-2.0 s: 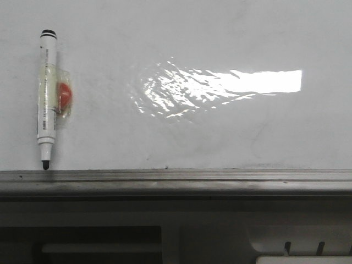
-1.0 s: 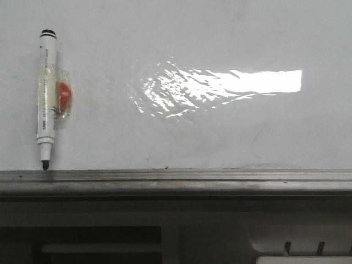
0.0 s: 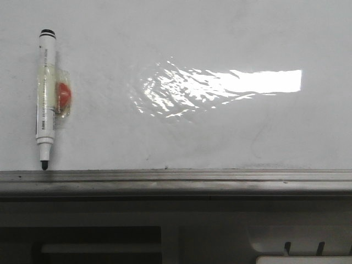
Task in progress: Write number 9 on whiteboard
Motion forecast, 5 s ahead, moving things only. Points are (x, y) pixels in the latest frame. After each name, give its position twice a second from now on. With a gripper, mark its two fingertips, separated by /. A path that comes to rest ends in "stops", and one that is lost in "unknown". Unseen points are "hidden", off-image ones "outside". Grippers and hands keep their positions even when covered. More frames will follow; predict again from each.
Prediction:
white marker with red magnet: (50, 98) (50, 98) (50, 98) (50, 98) (50, 98) (50, 98) (50, 98) (50, 98) (50, 98) (50, 98) (62, 96)

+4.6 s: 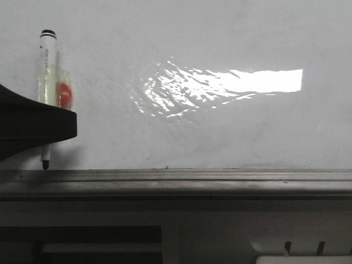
white marker with red magnet: (50, 98) (65, 95) (80, 92) (95, 90) (96, 89) (133, 42) (197, 1) (191, 3) (198, 25) (184, 59) (150, 48)
left gripper: (76, 125)/(55, 122) (81, 131)/(61, 122) (87, 137)/(68, 122) (92, 144)/(74, 122) (89, 139)/(70, 116) (79, 107)/(61, 87) outside outside outside outside (118, 112)/(97, 84)
right gripper: outside outside outside (85, 51)/(137, 62) (90, 54)/(133, 57) (113, 19)/(150, 23) outside outside outside (183, 31)/(210, 38) (152, 14)/(184, 24)

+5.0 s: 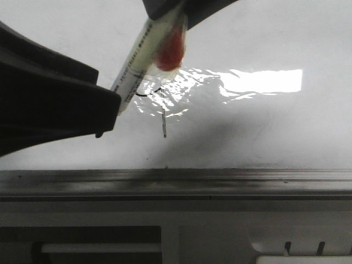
white marker with red magnet: (150, 48) (143, 60) (136, 71) (124, 84) (105, 99) (96, 101) (93, 100) (91, 102) stops
left gripper: (118, 112)/(97, 84) (124, 113)/(103, 88) (131, 113)/(109, 92) (130, 116)/(107, 102) (117, 120)/(93, 119) (113, 119)/(88, 124) (108, 119)/(84, 123) (108, 116)/(84, 123) (109, 109)/(83, 119) (96, 97)/(65, 112) outside
right gripper: (152, 14)/(184, 24) (142, 23)/(176, 34) (133, 32)/(168, 44) (123, 37)/(166, 52) (112, 37)/(172, 60) (109, 40)/(175, 64) (111, 42)/(176, 65) (111, 42)/(177, 65) (115, 39)/(176, 62) (128, 26)/(175, 47) outside

